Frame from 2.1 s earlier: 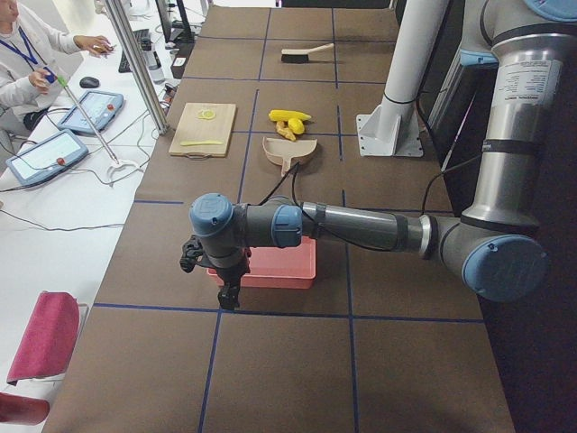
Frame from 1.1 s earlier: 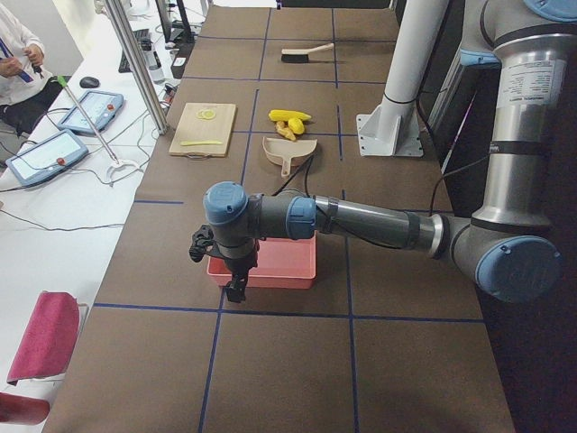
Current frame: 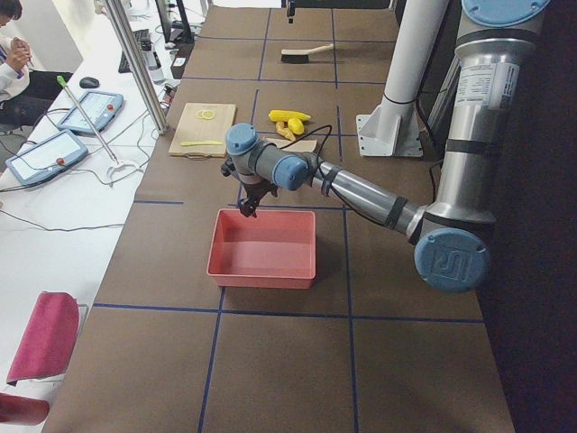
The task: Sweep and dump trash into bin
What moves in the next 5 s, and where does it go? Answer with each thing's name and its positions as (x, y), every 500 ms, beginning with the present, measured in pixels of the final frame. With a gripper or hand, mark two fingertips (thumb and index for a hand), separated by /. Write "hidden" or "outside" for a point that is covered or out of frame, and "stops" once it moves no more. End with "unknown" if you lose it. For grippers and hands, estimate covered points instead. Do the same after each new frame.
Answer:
hand brush with black bristles: (301, 54) (301, 54) (301, 54) (301, 54) (300, 56) (298, 61) (296, 66) (294, 69) (292, 71) (294, 76) (299, 81)
hand on the left: (23, 51)/(30, 57) (21, 48)/(27, 55) (21, 47)/(27, 54) (21, 46)/(27, 54) (20, 46)/(26, 54) (17, 48)/(23, 55) (14, 49)/(20, 56) stops
robot's left gripper: (255, 216)/(274, 197) (263, 169)/(283, 156) (269, 163)/(288, 150) (270, 160)/(290, 148) (270, 160)/(290, 148) (271, 157)/(293, 148) (270, 160)/(293, 158) (279, 164)/(301, 164) (279, 162)/(301, 163) (277, 167)/(297, 168) (280, 170)/(293, 171)
robot's right gripper: (291, 21)/(289, 15) (309, 32)/(307, 24) (317, 46)/(315, 38) (321, 57)/(321, 49) (325, 55)/(325, 52) (324, 58)/(323, 56) (323, 65)/(322, 63) (318, 70)/(318, 68) (318, 71)/(317, 69) (320, 74)/(319, 71) (325, 80)/(324, 78)

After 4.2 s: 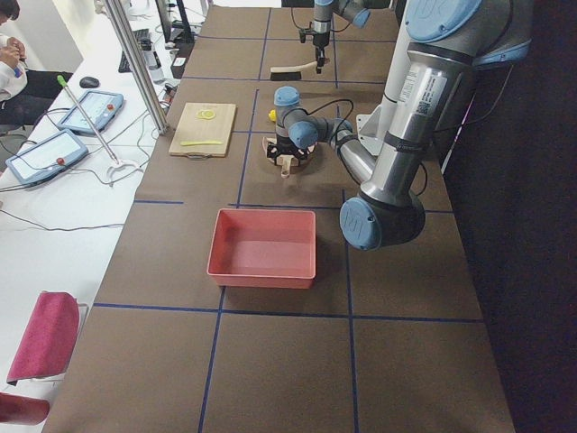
beige dustpan: (289, 152) (289, 152) (288, 151) (287, 150) (287, 148) (287, 146) (287, 142) (289, 138) (288, 135) (286, 131) (280, 129)
hand brush with black bristles: (291, 72) (296, 77) (301, 83) (305, 88) (306, 94) (307, 99) (306, 107) (304, 113) (301, 112) (296, 103) (290, 92)
yellow toy corn cob: (289, 115) (289, 115) (289, 115) (289, 115) (289, 115) (289, 115) (289, 117) (288, 122) (285, 124) (282, 121) (275, 118)
robot's left gripper: (277, 164)/(299, 165) (278, 169)/(296, 170) (282, 170)/(290, 170) (281, 169)/(289, 169) (281, 167)/(288, 168) (281, 163)/(288, 164) (281, 159)/(289, 160) (286, 154)/(293, 154) (286, 152)/(293, 152) (285, 148)/(293, 148) (283, 144)/(291, 143)
robot's right gripper: (319, 72)/(318, 69) (321, 76)/(320, 73) (327, 82)/(327, 80) (333, 86)/(333, 84) (335, 91)/(335, 89) (335, 98)/(335, 95) (334, 104)/(333, 101) (331, 115)/(330, 112) (331, 117)/(331, 114) (330, 112)/(330, 109) (322, 90)/(322, 87)

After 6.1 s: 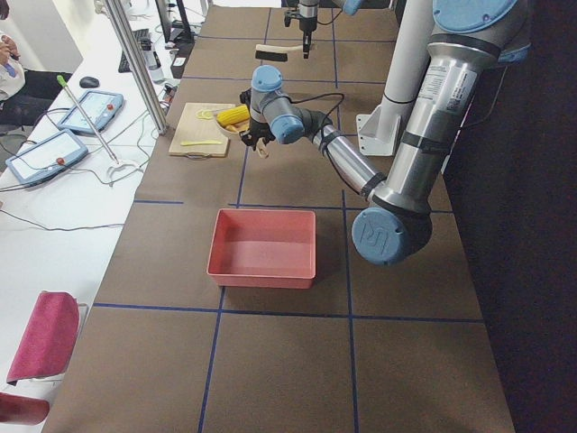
beige dustpan: (243, 127) (239, 165) (235, 202) (239, 231) (246, 256) (257, 269) (255, 244) (252, 219) (263, 190) (279, 158) (292, 141)
yellow toy corn cob: (236, 115) (233, 151) (229, 187) (240, 209) (254, 225) (259, 231) stops
yellow oval toy vegetable: hidden hidden hidden hidden (272, 253) (274, 255) (285, 251) (296, 246) stops
tan toy ginger root: (238, 128) (232, 166) (227, 204) (239, 227) (256, 242) (269, 237) (270, 240) stops
robot's left gripper: (254, 150)/(263, 148) (247, 183)/(257, 180) (244, 237)/(255, 235) (236, 265)/(248, 266) (229, 279)/(241, 283) (225, 279)/(236, 285) (222, 278)/(233, 284) (234, 251)/(246, 255) (245, 202)/(256, 204) (273, 170)/(282, 171) (286, 158)/(295, 159)

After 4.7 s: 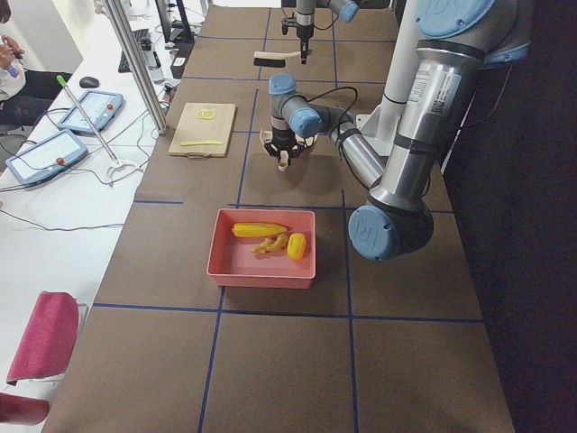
hand brush with black bristles: (273, 59) (272, 61) (271, 61) (271, 61) (271, 61) (271, 61) (271, 61) (275, 57) (280, 51) (285, 47) (289, 46)
robot's left gripper: (281, 164)/(289, 164) (291, 156)/(298, 157) (288, 157)/(296, 158) (287, 159)/(295, 159) (287, 160)/(295, 160) (286, 160)/(295, 161) (278, 154)/(300, 157) (271, 161)/(295, 163) (253, 183)/(278, 186) (239, 199)/(267, 200) (235, 211)/(265, 210)
robot's right gripper: (304, 62)/(304, 59) (301, 64)/(302, 61) (301, 65)/(301, 62) (301, 65)/(301, 62) (301, 65)/(301, 62) (301, 65)/(301, 62) (301, 65)/(301, 62) (301, 60)/(301, 57) (308, 52)/(308, 49) (312, 49)/(312, 47) (316, 46)/(316, 44)

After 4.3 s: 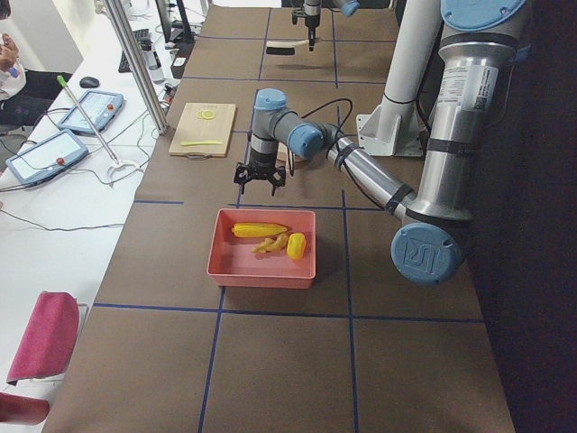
hand brush with black bristles: (284, 47) (288, 46) (291, 45) (295, 49) stops
hand on the left: (8, 49)/(14, 56) (9, 48)/(14, 55) (9, 48)/(14, 54) (9, 47)/(14, 53) (9, 47)/(14, 53) (9, 48)/(14, 53) (9, 47)/(14, 52) (8, 46)/(14, 51) (8, 47)/(14, 52) (7, 45)/(12, 48) (4, 39)/(8, 37)
hand on the right: (6, 39)/(16, 53) (8, 40)/(18, 54) (10, 42)/(19, 54) (11, 42)/(21, 53) (11, 42)/(22, 53) (11, 42)/(22, 53) (12, 43)/(23, 55) (13, 44)/(24, 59) stops
robot's left gripper: (243, 194)/(271, 195) (236, 210)/(265, 209) (235, 211)/(265, 210) (235, 211)/(265, 210) (235, 211)/(265, 210) (235, 212)/(265, 211) (230, 222)/(260, 218) (234, 262)/(256, 240) (251, 286)/(262, 256) (258, 297)/(265, 265) (259, 303)/(265, 271)
robot's right gripper: (311, 49)/(311, 46) (315, 48)/(315, 46) (318, 45)/(318, 43) (321, 48)/(321, 46) (323, 50)/(323, 47) (322, 49)/(321, 42) (310, 32)/(311, 26) (305, 18)/(307, 12) (297, 10)/(297, 3) (293, 6)/outside (293, 4)/outside

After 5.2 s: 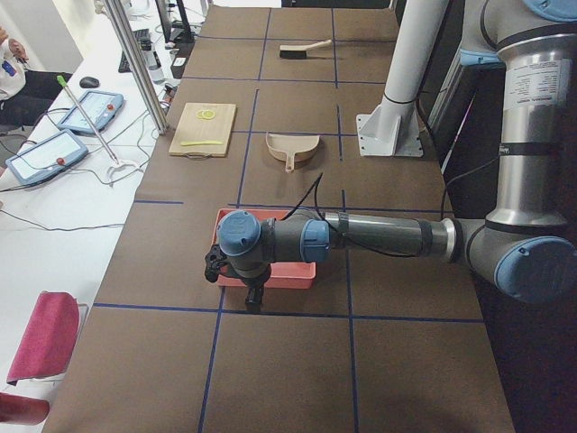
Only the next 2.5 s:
hand on the left: (4, 37)/(7, 33) (7, 38)/(12, 38) (11, 39)/(17, 42) (11, 42)/(17, 47) (10, 46)/(15, 51) (11, 47)/(17, 52)
robot's left gripper: (260, 304)/(265, 272) (260, 303)/(266, 271) (258, 303)/(264, 271) (257, 305)/(263, 272) (258, 314)/(264, 282) (260, 317)/(266, 284)

